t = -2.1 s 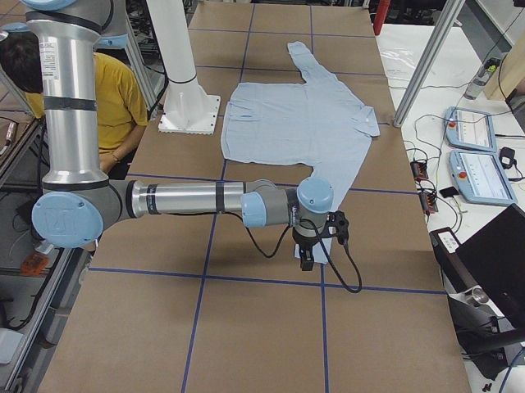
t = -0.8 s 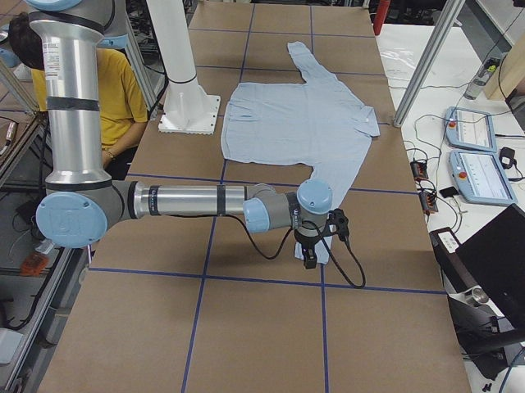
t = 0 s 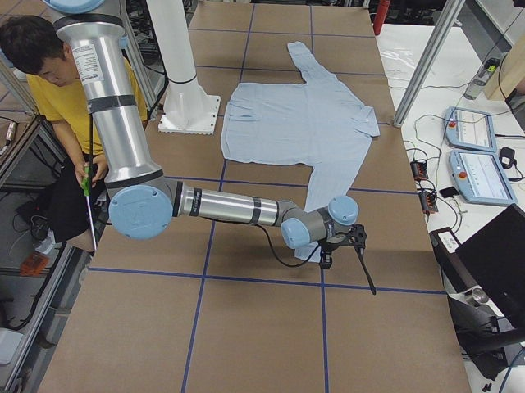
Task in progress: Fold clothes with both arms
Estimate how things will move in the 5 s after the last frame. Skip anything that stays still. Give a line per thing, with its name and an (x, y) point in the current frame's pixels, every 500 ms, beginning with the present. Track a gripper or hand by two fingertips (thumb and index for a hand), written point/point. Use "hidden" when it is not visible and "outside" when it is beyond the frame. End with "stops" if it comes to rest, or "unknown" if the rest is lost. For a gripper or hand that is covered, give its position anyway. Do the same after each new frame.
light blue shirt: (304, 133) (304, 133) (304, 133) (304, 132) (304, 131) (303, 128) (301, 125) (300, 122) stops
hand on the right: (90, 165)/(92, 182) (90, 166)/(92, 183) (90, 166)/(92, 184) (90, 166)/(93, 185) (89, 167)/(92, 185) (90, 171)/(92, 187) (91, 175)/(92, 190) (93, 180)/(93, 193) stops
robot's right gripper: (322, 243)/(322, 264) (323, 245)/(323, 264) (322, 250)/(322, 265) (325, 249)/(325, 249) (327, 214)/(327, 215) (323, 166)/(323, 166) (339, 125)/(339, 125) (338, 106)/(338, 106) (332, 100)/(332, 100) (327, 95)/(327, 95) (327, 86)/(319, 95)

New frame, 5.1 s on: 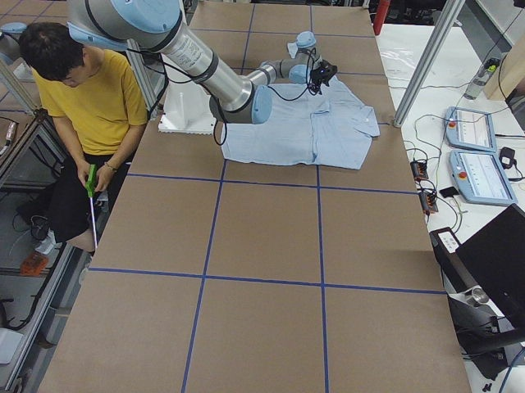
robot's left gripper: outside (296, 2)/(292, 7) (303, 17)/(301, 22) (307, 29)/(304, 34) (305, 32)/(302, 38) (302, 36)/(299, 40) (298, 42)/(295, 46) (297, 43)/(294, 47) (296, 45)/(295, 46) (300, 45)/(300, 45) (310, 51)/(310, 51)
robot's right gripper: (327, 85)/(318, 96) (330, 85)/(319, 98) (337, 93)/(326, 108) (340, 100)/(329, 115) (340, 101)/(329, 117) (339, 103)/(329, 118) (339, 103)/(328, 118) (338, 104)/(328, 119) (337, 104)/(326, 119) (335, 104)/(325, 119) (335, 112)/(326, 128)

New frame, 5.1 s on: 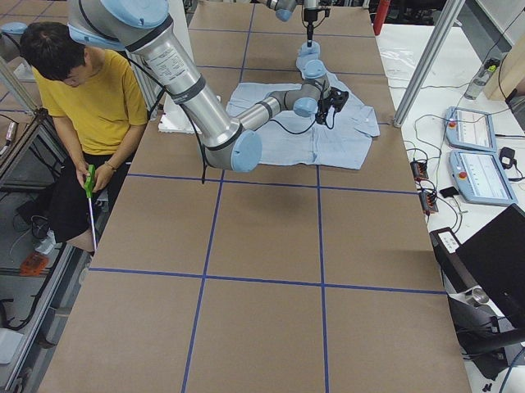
robot's left gripper: (311, 54)/(311, 54) (318, 80)/(318, 80) (328, 90)/(328, 90) (323, 103)/(323, 103) (319, 111)/(319, 111) (313, 120)/(313, 121) (308, 118)/(310, 120) (302, 104)/(302, 104) (293, 91)/(293, 91) (296, 86)/(296, 87) (296, 85)/(296, 86)
robot's right gripper: (335, 114)/(326, 130) (337, 132)/(329, 150) (336, 141)/(328, 158) (336, 144)/(329, 162) (339, 157)/(332, 175) (340, 161)/(333, 179) (340, 160)/(333, 178) (327, 154)/(318, 172) (294, 161)/(285, 177) (266, 151)/(255, 165) (244, 146)/(233, 157)

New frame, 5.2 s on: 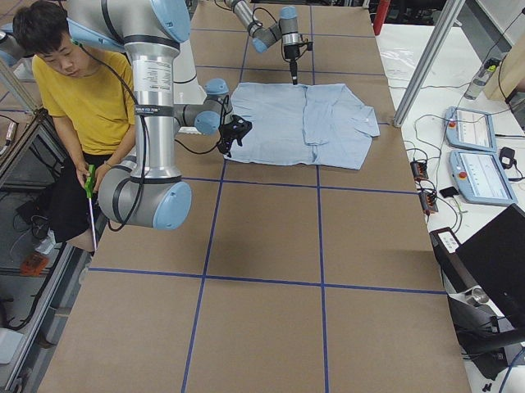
robot's left gripper: (295, 85)/(295, 86) (295, 85)/(294, 86) (294, 85)/(294, 86) (294, 85)/(294, 86) (294, 85)/(294, 86) (290, 77)/(290, 78) (275, 63)/(277, 66) (259, 72)/(263, 77) (248, 81)/(251, 87) (243, 82)/(246, 88) (242, 83)/(245, 88)
robot's right gripper: (240, 146)/(230, 157) (237, 150)/(228, 159) (236, 152)/(227, 160) (236, 154)/(229, 160) (234, 156)/(230, 160) (230, 158)/(230, 158) (232, 156)/(232, 156) stops

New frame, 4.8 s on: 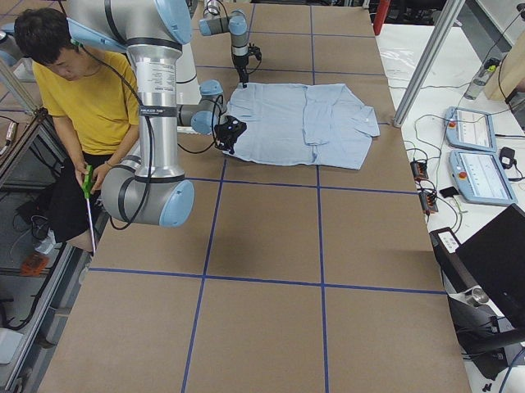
light blue shirt: (299, 125) (299, 125) (299, 125) (304, 122) (314, 124) (323, 125) (327, 125) (329, 125) stops
hand on the right: (93, 179)/(91, 193) (92, 179)/(91, 193) (92, 179)/(90, 193) (92, 179)/(90, 193) (86, 171)/(87, 191) (81, 166)/(84, 189) (82, 167)/(84, 189) (83, 168)/(84, 187) stops
robot's left gripper: (242, 83)/(245, 88) (242, 84)/(243, 87) (241, 84)/(241, 84) (243, 72)/(243, 72) (276, 57)/(276, 57) (295, 50)/(295, 50) (319, 70)/(319, 70) (335, 75)/(335, 75) (341, 76)/(341, 76) stops
robot's right gripper: (232, 153)/(232, 154) (232, 153)/(232, 154) (234, 152)/(234, 153) (243, 138)/(243, 138) (268, 126)/(268, 126) (291, 127)/(291, 127) (324, 145)/(324, 145) (347, 152)/(347, 152) (353, 155)/(353, 155) (353, 162)/(353, 162) (355, 159)/(353, 162)

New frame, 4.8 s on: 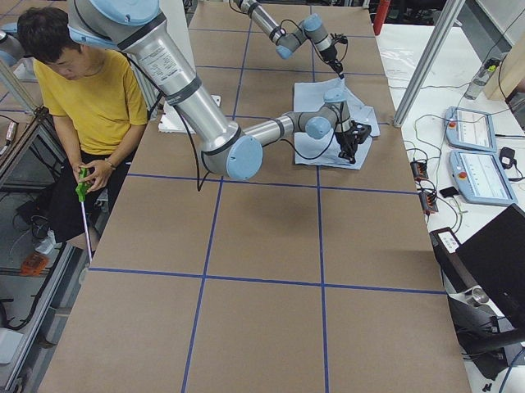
light blue shirt: (333, 125) (333, 126) (333, 126) (333, 126) (333, 126) (331, 126) (330, 126) (302, 134) (271, 142) (265, 143) (259, 144)
green-handled reacher stick: (83, 210) (84, 213) (84, 217) (80, 223) (80, 223) (83, 218) (86, 212) stops
hand on the left: (81, 173)/(79, 184) (85, 178)/(79, 186) (87, 182)/(78, 187) (85, 183)/(75, 186) (85, 182)/(76, 186) (87, 180)/(77, 185) stops
hand on the right: (83, 167)/(81, 181) (84, 167)/(86, 187) stops
robot's left gripper: (342, 79)/(342, 79) (340, 77)/(342, 79) (340, 76)/(342, 78) (339, 75)/(341, 78) (339, 75)/(341, 77) (338, 75)/(340, 77) (337, 74)/(339, 77) (336, 75)/(338, 76) (327, 78)/(329, 79) (299, 82)/(302, 82) (271, 87)/(275, 88)
robot's right gripper: (353, 162)/(353, 163) (353, 150)/(346, 160) (323, 147)/(312, 163) (305, 149)/(293, 162) (301, 157)/(291, 166) (298, 161)/(295, 165) (294, 158)/(293, 158) (249, 146)/(249, 146) (202, 140)/(202, 140) (192, 137)/(189, 138) (230, 121)/(217, 128)

